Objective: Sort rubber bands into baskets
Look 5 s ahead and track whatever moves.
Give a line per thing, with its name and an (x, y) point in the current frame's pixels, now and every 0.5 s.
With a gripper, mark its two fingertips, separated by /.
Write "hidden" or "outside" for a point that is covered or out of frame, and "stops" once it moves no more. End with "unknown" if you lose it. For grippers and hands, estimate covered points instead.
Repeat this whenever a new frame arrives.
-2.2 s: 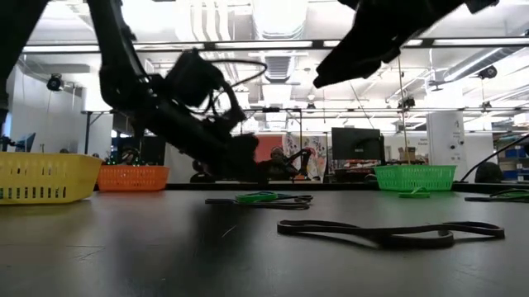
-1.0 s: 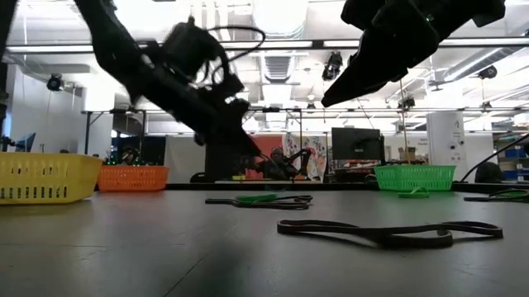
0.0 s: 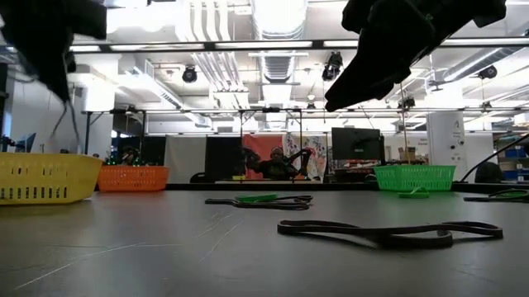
blue rubber band: (63, 117) (41, 171) hidden hidden hidden hidden hidden hidden hidden hidden hidden
yellow plastic basket: (46, 178) (46, 178) (47, 178) (53, 178) (74, 178) (73, 178) (69, 178) stops
left gripper: (68, 102)/(65, 101) (43, 168)/(39, 168) (43, 188)/(39, 188) (80, 184)/(75, 184) (99, 174)/(94, 173) (75, 172)/(71, 171) (52, 174)/(47, 172) (72, 173)/(63, 170) (106, 122)/(100, 117) (182, 61)/(180, 42) (252, 83)/(254, 58)
right gripper: (328, 110)/(326, 97) (328, 110)/(327, 96) (329, 111)/(330, 91) (326, 108)/(331, 85) (329, 112)/(336, 86) (331, 117)/(343, 84) (331, 120)/(348, 80) (321, 112)/(338, 76) (319, 105)/(328, 85) (328, 94)/(335, 79) (371, 83)/(392, 38)

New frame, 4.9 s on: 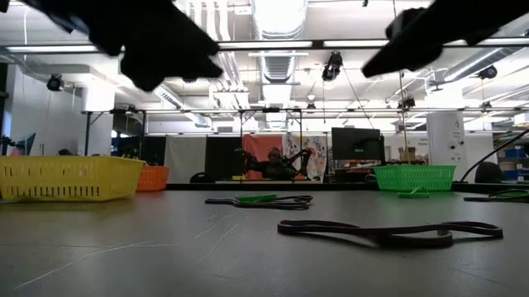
thick black rubber band: (390, 233) (390, 233) (390, 233) (382, 227) (244, 98) (162, 101) (142, 142) hidden hidden hidden hidden
left gripper: (222, 73)/(218, 48) (372, 125)/(395, 99) (449, 248)/(453, 229) (400, 235)/(407, 221) (263, 87)/(264, 82) (181, 98)/(184, 94) (150, 133)/(153, 132) (142, 167)/(145, 166) (142, 180)/(149, 180) (146, 170)/(156, 170) (183, 128)/(188, 123)
right gripper: (364, 74)/(387, 33) (398, 117)/(413, 58) (448, 80)/(392, 107) (430, 54)/(383, 88) (371, 60)/(396, 18) (347, 102)/(363, 59) (352, 130)/(347, 113) (361, 141)/(347, 133) (360, 133)/(345, 128) (359, 129)/(345, 124) (352, 137)/(341, 132)

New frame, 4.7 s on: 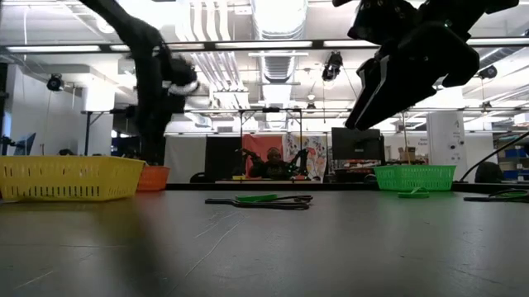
thin black rubber band: (284, 199) (284, 199) (284, 199) (282, 198) (278, 191) (274, 179) (259, 181) (259, 194) stops
left gripper: (149, 163)/(160, 162) (201, 118)/(204, 112) (232, 133)/(238, 127) (255, 155)/(259, 144) (242, 138)/(245, 122) (224, 146)/(228, 136) (210, 135)/(214, 128) (208, 125)/(212, 120) (236, 147)/(239, 142) (263, 179)/(261, 170) (277, 196)/(266, 192)
right gripper: (360, 130)/(346, 125) (344, 151)/(335, 146) (320, 198)/(315, 194) (299, 203)/(293, 199) (286, 187)/(282, 184) (273, 160)/(270, 157) (263, 165)/(258, 162) (283, 165)/(276, 161) (310, 114)/(306, 111) (339, 123)/(333, 118) (348, 138)/(341, 132)

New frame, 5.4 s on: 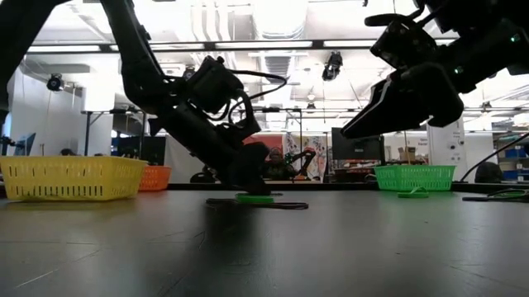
thin black rubber band: (259, 194) (237, 175) (200, 169) (163, 164) hidden hidden hidden hidden hidden hidden hidden
left gripper: (268, 195)/(264, 193) (246, 166)/(243, 165) (206, 163)/(205, 162) (166, 160)/(168, 159) (147, 172)/(150, 172) (143, 181)/(152, 181) (156, 131)/(162, 124) (179, 49)/(175, 30) (216, 51)/(217, 17) (264, 104)/(281, 84) (291, 175)/(286, 160)
right gripper: (348, 138)/(341, 132) (350, 139)/(342, 134) (349, 140)/(343, 135) (349, 141)/(344, 136) (352, 147)/(347, 142) (355, 151)/(350, 146) (346, 142)/(342, 137) (331, 125)/(328, 120) (334, 123)/(330, 118) (339, 156)/(332, 151) (341, 191)/(328, 183)

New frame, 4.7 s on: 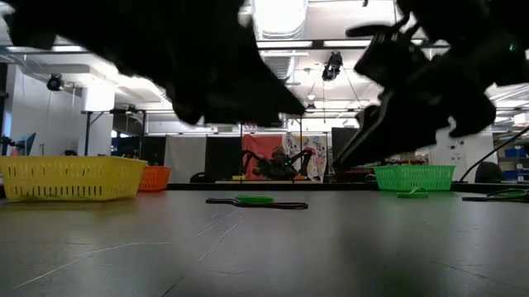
long black rubber band: (257, 204) (258, 204) (260, 204) (247, 189) (218, 154) (171, 127) (141, 141) hidden hidden hidden hidden
left gripper: (281, 125)/(304, 111) (284, 182)/(281, 169) (263, 203)/(267, 196) (247, 186)/(251, 181) (224, 143)/(227, 140) (179, 117)/(182, 115) (145, 137)/(148, 136) (142, 168)/(145, 167) (142, 179)/(153, 179) (145, 157)/(161, 157) (129, 100)/(137, 83)
right gripper: (340, 170)/(332, 165) (340, 189)/(327, 182) (337, 182)/(325, 177) (333, 178)/(324, 172) (331, 176)/(323, 170) (326, 170)/(318, 165) (321, 166)/(315, 161) (323, 170)/(316, 164) (325, 172)/(317, 166) (328, 172)/(317, 166) (319, 137)/(310, 131)

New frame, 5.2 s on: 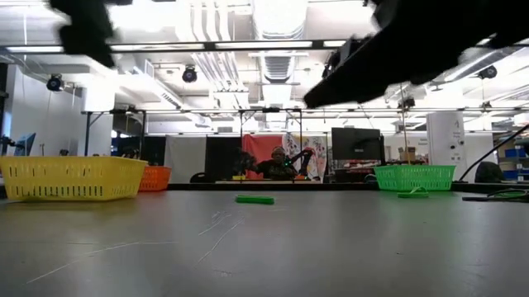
thin black rubber band: hidden hidden hidden hidden hidden hidden (55, 109) (186, 131) (186, 133) (146, 134) (136, 148)
left gripper: (112, 66)/(113, 35) outside outside outside outside outside outside (183, 100)/(187, 98) (186, 107)/(189, 105) (153, 111)/(156, 110) (141, 130)/(143, 129)
right gripper: (308, 106)/(304, 99) (289, 76)/(283, 63) (192, 86)/(174, 61) (95, 95)/(65, 60) (69, 84)/(26, 35) (90, 92)/(47, 43) (199, 122)/(165, 77) (251, 104)/(243, 99) (268, 144)/(261, 138) (294, 143)/(286, 135) (295, 143)/(287, 135)

